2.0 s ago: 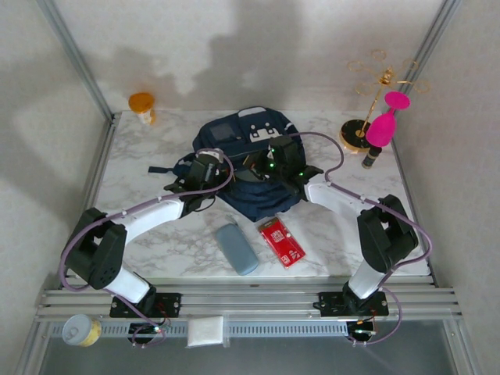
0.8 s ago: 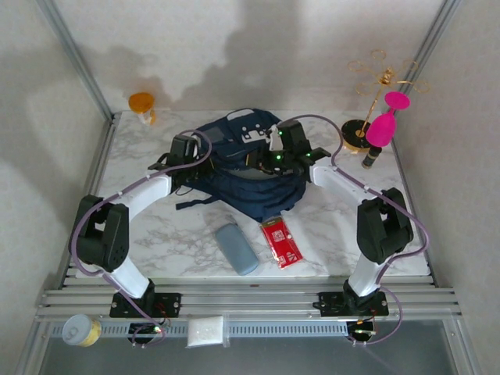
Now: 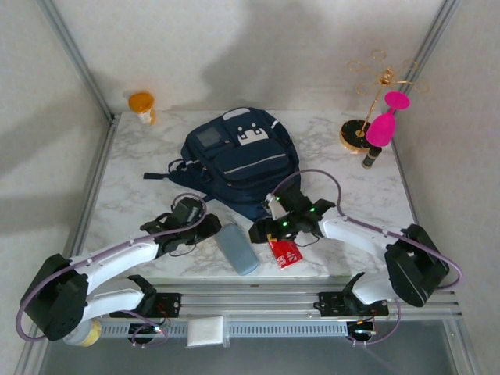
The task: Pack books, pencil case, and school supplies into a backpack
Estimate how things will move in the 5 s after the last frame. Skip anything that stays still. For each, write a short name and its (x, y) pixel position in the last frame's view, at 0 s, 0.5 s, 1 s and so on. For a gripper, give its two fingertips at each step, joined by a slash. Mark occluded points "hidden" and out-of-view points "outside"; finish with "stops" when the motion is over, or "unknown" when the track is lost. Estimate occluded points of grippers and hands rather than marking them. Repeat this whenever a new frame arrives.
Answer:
navy blue backpack: (241, 161) (241, 161) (241, 161) (241, 161) (241, 161) (241, 161) (241, 161) (243, 160) (249, 162) (256, 166) (257, 165)
light blue pencil case: (237, 249) (240, 250) (241, 246) (259, 225) (303, 190) (318, 181) (316, 179) (306, 177) (300, 176) hidden hidden
left gripper: (216, 220)/(218, 229) (224, 234)/(225, 240) (226, 225)/(227, 233) (235, 200)/(234, 213) (258, 177)/(252, 193) (270, 177)/(264, 190) (268, 173)/(266, 177) (275, 157)/(273, 161) (281, 146)/(279, 150) (281, 140)/(279, 144) (273, 140)/(269, 150)
right gripper: (252, 230)/(255, 241) (237, 237)/(241, 249) (242, 232)/(244, 242) (265, 214)/(264, 222) (311, 184)/(308, 189) (326, 177)/(324, 182) (325, 174)/(322, 180) (316, 172)/(313, 177) (295, 163)/(294, 170) (273, 150)/(277, 161) (287, 148)/(291, 161)

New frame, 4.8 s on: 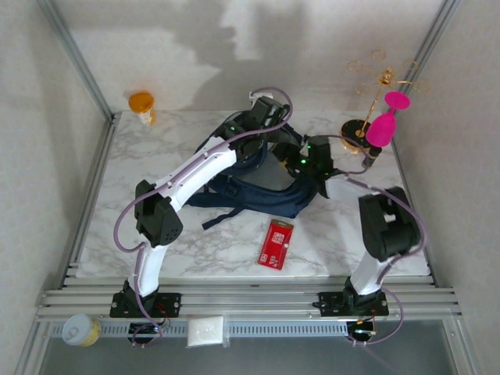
left gripper: (276, 133)/(273, 137) (270, 152)/(262, 169) (230, 158)/(221, 176) (226, 161)/(215, 182) (218, 158)/(207, 178) (211, 166)/(202, 180) (209, 169)/(202, 182) (208, 171)/(202, 182) (205, 175)/(203, 179) stops
right gripper: (274, 148)/(282, 162) (306, 147)/(305, 158) (285, 166)/(289, 178) (283, 146)/(287, 160) (250, 167)/(254, 180) (210, 165)/(217, 180) (202, 164)/(209, 180) (202, 165)/(208, 181) (207, 167)/(212, 182) (205, 164)/(211, 180) (204, 162)/(210, 179)

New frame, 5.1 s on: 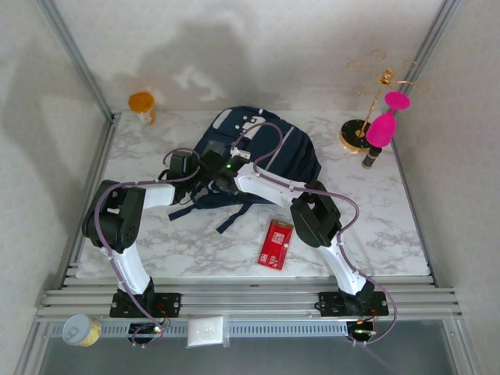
navy blue backpack: (257, 158) (257, 158) (255, 157) (252, 155) (252, 154) (252, 154) (244, 153) (238, 152) (237, 152) (238, 152) (243, 152)
left gripper: (205, 175)/(203, 179) (205, 175)/(203, 179) (206, 173)/(204, 177) (203, 166)/(197, 178) (228, 184)/(219, 200) (236, 180)/(229, 196) (230, 170)/(223, 190) (226, 163)/(220, 185) (223, 167)/(217, 183) (218, 164)/(213, 178) (232, 155)/(224, 174)
right gripper: (203, 162)/(209, 179) (206, 166)/(212, 180) (208, 171)/(210, 177) (227, 173)/(229, 179) (231, 178)/(234, 184) (235, 181)/(237, 187) (250, 186)/(252, 191) (260, 189)/(262, 195) (252, 181)/(255, 190) (251, 165)/(253, 172) (262, 145)/(262, 151)

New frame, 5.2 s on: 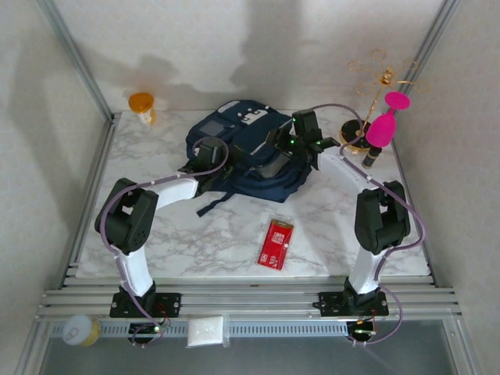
left gripper: (240, 149)/(231, 171) (246, 152)/(237, 172) (245, 153)/(237, 172) (244, 154)/(237, 172) (245, 150)/(237, 172) (253, 154)/(246, 173) (250, 159)/(239, 180) (228, 167)/(219, 189) (248, 172)/(242, 194) (241, 173)/(236, 191) (238, 173)/(234, 190)
right gripper: (270, 136)/(270, 142) (247, 162)/(252, 178) (240, 158)/(245, 176) (237, 158)/(244, 173) (248, 162)/(252, 176) (259, 168)/(261, 175) (267, 173)/(269, 179) (255, 178)/(255, 184) stops

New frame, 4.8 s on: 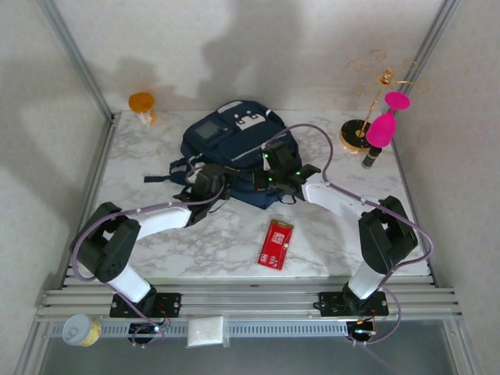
navy blue backpack: (240, 153) (241, 153) (242, 154) (242, 154) (241, 154) (232, 158) (225, 163) (225, 163) (219, 165) (212, 167) (210, 167)
left gripper: (236, 173)/(232, 190) (241, 171)/(238, 190) (245, 169)/(243, 191) (251, 170)/(250, 192) (250, 173)/(247, 192) (221, 171)/(217, 191) (208, 172)/(203, 196) (225, 180)/(221, 207) (203, 182)/(198, 205) (200, 182)/(193, 209) (211, 185)/(204, 212)
right gripper: (255, 180)/(256, 187) (256, 182)/(257, 188) (257, 183)/(258, 189) (257, 184)/(258, 190) (257, 185)/(257, 191) (250, 187)/(252, 193) (244, 189)/(246, 195) (246, 190)/(248, 197) (246, 191)/(249, 197) (242, 191)/(244, 198) (240, 193)/(242, 199)

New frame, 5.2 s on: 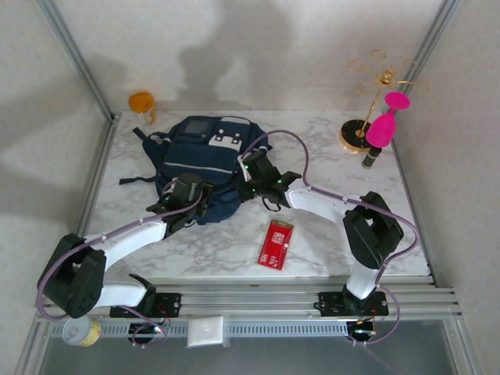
navy blue backpack: (210, 166) (201, 169) (197, 170) (197, 170) (205, 170) (218, 168) stops
left gripper: (212, 187)/(204, 212) (192, 189)/(182, 212) (182, 189)/(171, 211) (180, 190)/(170, 209) (182, 190)/(173, 206) (185, 183)/(176, 200) (183, 181)/(174, 199) (182, 181)/(173, 199) (181, 181)/(173, 199) (184, 182)/(175, 201) (189, 185)/(179, 203)
right gripper: (240, 193)/(242, 199) (245, 177)/(247, 184) (225, 163)/(227, 170) (211, 161)/(213, 169) (221, 164)/(222, 170) (235, 173)/(238, 182) (239, 185)/(243, 197) (238, 192)/(243, 202) (238, 199)/(242, 207) (235, 195)/(238, 203) (230, 184)/(233, 191)

